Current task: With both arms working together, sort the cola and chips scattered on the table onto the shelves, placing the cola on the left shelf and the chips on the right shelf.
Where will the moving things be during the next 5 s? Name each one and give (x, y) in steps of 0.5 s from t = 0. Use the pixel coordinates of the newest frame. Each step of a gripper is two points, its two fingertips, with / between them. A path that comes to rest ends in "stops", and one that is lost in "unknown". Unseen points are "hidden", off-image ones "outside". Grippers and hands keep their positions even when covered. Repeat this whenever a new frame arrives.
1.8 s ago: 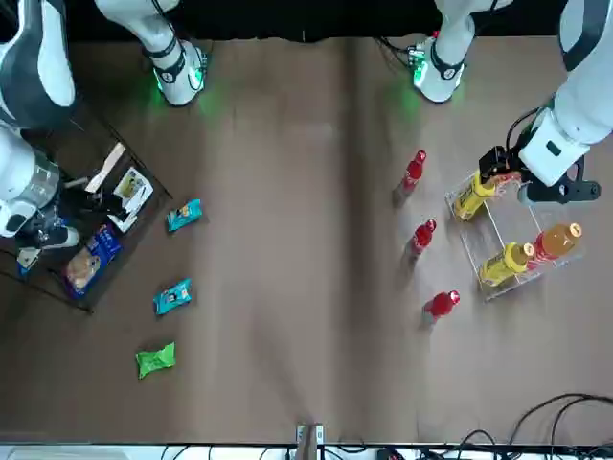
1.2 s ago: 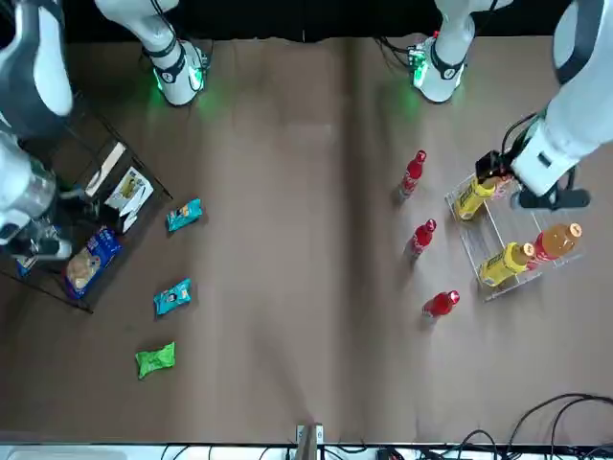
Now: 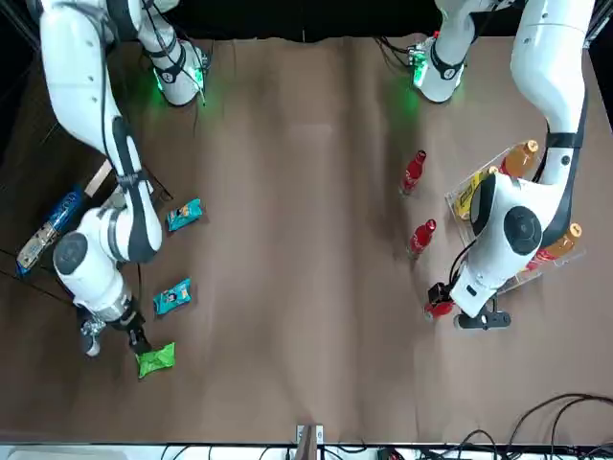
green chip bag: (155, 359) (155, 361) (155, 363) (154, 365) (135, 341) (85, 271) (31, 197) (13, 169) hidden (0, 172) (1, 173)
left gripper: (139, 357)/(150, 352) (140, 362)/(150, 357) (141, 367)/(150, 362) (142, 372)/(150, 367) (122, 352)/(130, 345) (71, 287)/(79, 276) (19, 210)/(26, 201) (2, 179)/(8, 172) outside outside outside
right gripper: (429, 293)/(437, 307) (433, 291)/(441, 304) (438, 289)/(446, 301) (442, 286)/(450, 299) (442, 284)/(450, 297) (443, 285)/(452, 297) (454, 276)/(463, 289) (459, 267)/(466, 279) (444, 282)/(452, 294) (442, 290)/(450, 301) (444, 290)/(451, 301)

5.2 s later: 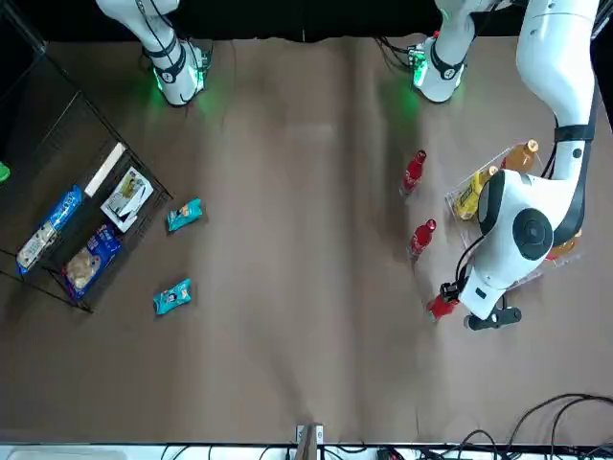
green chip bag: (1, 174) (4, 179) (4, 179) (8, 186) (6, 183) (3, 178) hidden (3, 178) stops
red cola bottle: (442, 306) (443, 305) (466, 291) (526, 197) (567, 150) (572, 140) (554, 153) (543, 156) (545, 152) (547, 147) hidden
left gripper: outside outside outside (5, 194)/(11, 184) (2, 186)/(8, 177) (19, 194)/(24, 185) (74, 247)/(82, 235) (134, 292)/(145, 277) (149, 302)/(158, 284) (164, 312)/(171, 291) (170, 307)/(173, 296)
right gripper: (443, 290)/(451, 301) (447, 291)/(454, 300) (470, 278)/(477, 287) (541, 178)/(546, 188) (587, 130)/(593, 140) (594, 121)/(600, 129) (572, 134)/(578, 144) (558, 140)/(563, 150) (548, 142)/(554, 155) (539, 144)/(545, 159) (464, 190)/(470, 202)

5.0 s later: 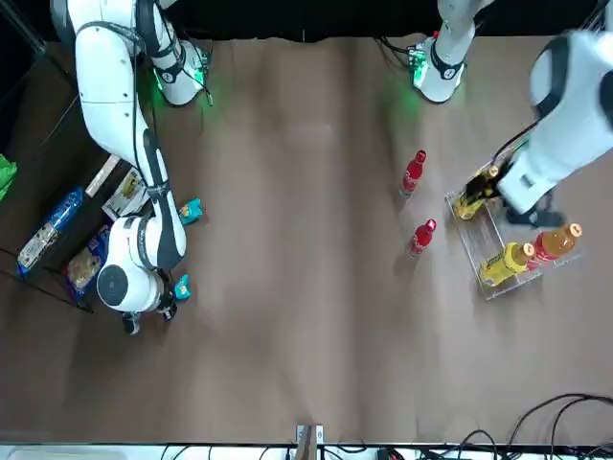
teal chip bag: (172, 293) (145, 273) (80, 203) (26, 133) (18, 124) (13, 130) (9, 130) (26, 147) stops
red cola bottle: (420, 239) (420, 239) (420, 239) (420, 239) (421, 239) (424, 240) (469, 228) (533, 196) (555, 185) (561, 178) (557, 177)
left gripper: (170, 307)/(173, 296) (142, 291)/(146, 280) (77, 222)/(80, 211) (21, 150)/(23, 139) (13, 142)/(16, 132) (8, 147)/(10, 137) (5, 147)/(7, 137) (12, 162)/(5, 145) (26, 168)/(21, 151) (80, 191)/(83, 173) (130, 216)/(132, 197)
right gripper: (464, 190)/(470, 202) (426, 223)/(433, 237) (418, 226)/(426, 239) (419, 223)/(428, 234) (418, 222)/(426, 233) (423, 222)/(430, 232) (471, 208)/(477, 218) (545, 177)/(551, 187) (572, 167)/(577, 177) (578, 160)/(584, 170) (570, 158)/(576, 169)

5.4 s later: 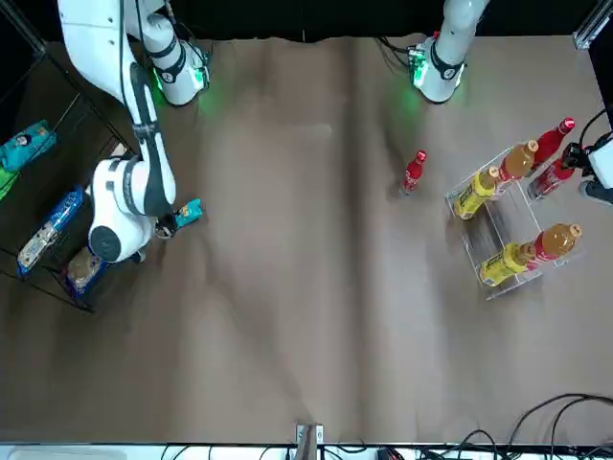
teal chip bag: (184, 215) (184, 215) hidden hidden hidden (45, 89) (50, 93) (57, 102) (61, 107) stops
left gripper: (170, 236)/(171, 216) (182, 237)/(180, 215) (192, 234)/(187, 218) (169, 227)/(166, 213) (146, 219)/(145, 209) (60, 127)/(58, 118) (46, 110)/(43, 101) (55, 119)/(51, 109) (53, 128)/(46, 113) (48, 145)/(39, 126) (64, 197)/(65, 186)
right gripper: (564, 157)/(570, 168) (550, 152)/(558, 167) (445, 153)/(453, 167) (427, 154)/(436, 166) (408, 155)/(419, 165) (406, 156)/(417, 166) (406, 156)/(418, 166) (405, 156)/(416, 166) (405, 156)/(415, 164) (406, 155)/(415, 163) (413, 157)/(421, 165)

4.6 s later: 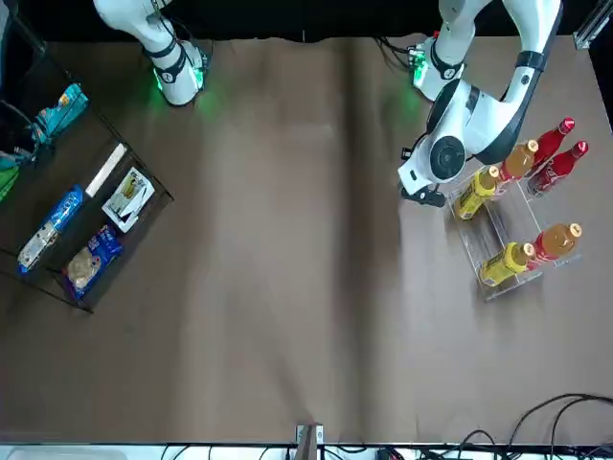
red cola bottle: hidden hidden (471, 193) (525, 183) (565, 182) (585, 187) (583, 202) (582, 208) (582, 210) (579, 211) hidden
left gripper: (47, 149)/(38, 130) (68, 205)/(71, 196) (77, 211)/(80, 200) (81, 207)/(82, 195) (98, 188)/(99, 174) (112, 170)/(112, 156) (111, 171)/(112, 157) (112, 173)/(113, 158) (119, 173)/(120, 159) (116, 177)/(117, 163) (112, 181)/(113, 166)
right gripper: (406, 155)/(415, 163) (417, 157)/(425, 165) (462, 155)/(471, 161) (520, 153)/(530, 157) (565, 156)/(575, 159) (588, 163)/(598, 165) (588, 182)/(598, 185) (589, 188)/(599, 191) (589, 190)/(599, 193) (583, 191)/(596, 196) (565, 193)/(580, 199)

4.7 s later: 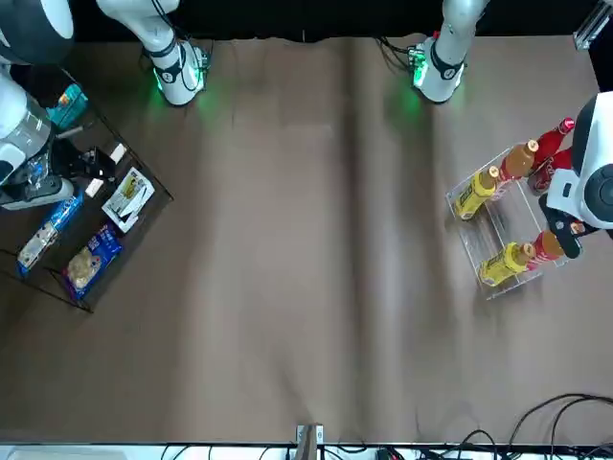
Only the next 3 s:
left gripper: (114, 179)/(115, 165) (110, 182)/(112, 167) (108, 183)/(110, 169) (107, 184)/(109, 169) (104, 184)/(106, 170) (99, 185)/(101, 171) (94, 185)/(96, 171)
right gripper: (580, 192)/(595, 196) (558, 194)/(573, 201) (512, 198)/(527, 207) (457, 207)/(470, 219) (467, 198)/(476, 212) (494, 169)/(499, 185) (504, 139)/(507, 156)

